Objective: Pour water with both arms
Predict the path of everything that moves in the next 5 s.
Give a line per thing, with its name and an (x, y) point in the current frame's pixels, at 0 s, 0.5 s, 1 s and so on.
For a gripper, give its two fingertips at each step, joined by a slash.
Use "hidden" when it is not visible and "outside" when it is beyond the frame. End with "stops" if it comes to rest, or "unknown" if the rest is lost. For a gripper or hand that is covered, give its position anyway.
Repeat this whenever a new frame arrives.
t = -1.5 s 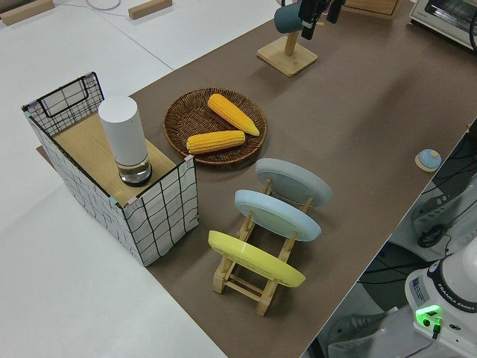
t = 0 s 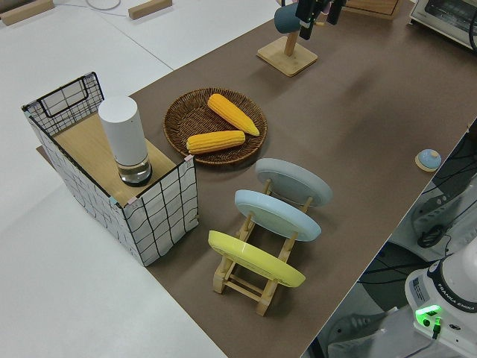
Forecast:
robot's left gripper: (330, 25)/(306, 38) (329, 26)/(305, 39) (315, 36)/(287, 49) (280, 65)/(243, 80) (246, 91)/(202, 110) (209, 117)/(161, 141) (177, 140)/(133, 169) (158, 132)/(116, 161) (148, 130)/(108, 159) (148, 125)/(108, 152) (140, 131)/(110, 152)
robot's right gripper: outside outside/(364, 1) outside/(353, 8) (340, 3)/(332, 15) outside/(323, 5) outside/(320, 1) outside outside outside outside outside

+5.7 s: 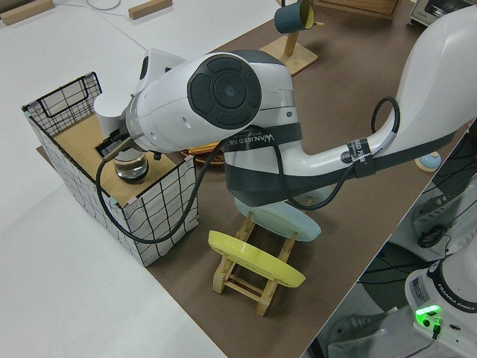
white and clear water bottle: (122, 137) (136, 101) (151, 64) (188, 49) (241, 48) (267, 64) (297, 75) (329, 79) (344, 87) (359, 95) (365, 101)
pink mug: hidden hidden hidden hidden (332, 92) (325, 101) (320, 106) stops
robot's left gripper: (134, 128)/(108, 146) (128, 98)/(101, 117) (159, 51)/(133, 68) (216, 33)/(196, 48) (256, 51)/(240, 66) (286, 65)/(271, 80) (295, 69)/(281, 83) (337, 75)/(324, 86) (372, 78)/(358, 88) (375, 87)/(361, 97) (364, 99)/(351, 109)
robot's right gripper: outside outside (380, 12)/(379, 13) (360, 59)/(360, 60) (345, 88)/(344, 88) (343, 97)/(335, 98) (356, 52)/(336, 48) outside outside outside outside

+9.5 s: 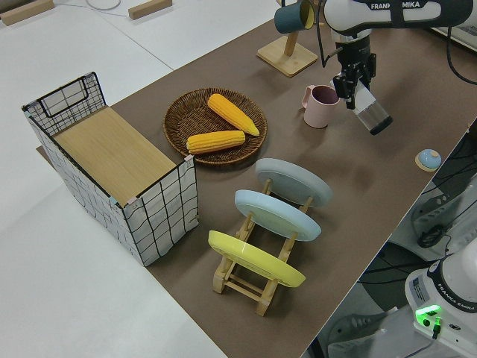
white and clear water bottle: (361, 104) (360, 104) (360, 103) (359, 102) (360, 102) (361, 101) (360, 103) (358, 106) (343, 99) (327, 92) (293, 81)
robot's left gripper: (364, 98)/(351, 109) (363, 98)/(351, 108) (363, 96)/(350, 107) (363, 96)/(351, 106) (364, 96)/(353, 106) (366, 92)/(354, 102) (365, 92)/(353, 103) (362, 104)/(350, 114) (362, 104)/(351, 115) (337, 104)/(327, 116) (304, 62)/(293, 76)

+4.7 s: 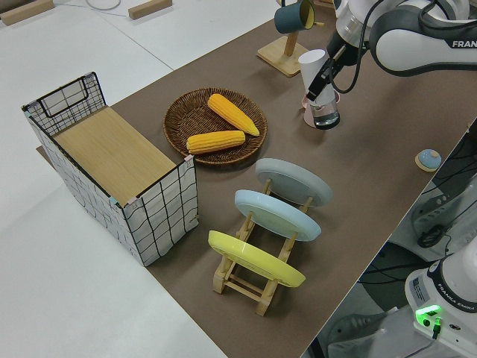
white and clear water bottle: (320, 89) (269, 74) (219, 59) (172, 58) (132, 83) (115, 103) (107, 121) (106, 125) stops
robot's left gripper: (323, 85)/(313, 98) (281, 44)/(268, 58) (227, 40)/(209, 55) (177, 54)/(154, 71) (135, 82)/(109, 99) (125, 100)/(99, 116) (118, 116)/(93, 133) (118, 117)/(93, 135) (120, 115)/(90, 135) (127, 114)/(89, 142) (149, 124)/(112, 153)

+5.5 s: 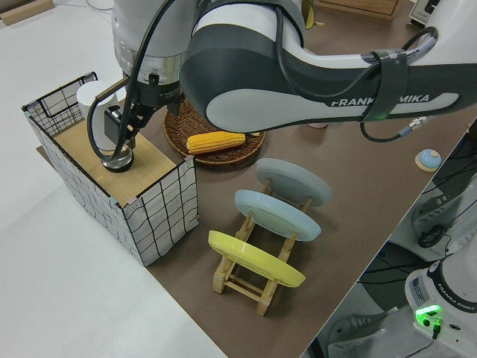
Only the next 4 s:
robot's left gripper: (171, 112)/(131, 144) (196, 87)/(161, 118) (220, 65)/(189, 92) (261, 33)/(230, 52) (307, 18)/(276, 31) (328, 14)/(298, 25) stops

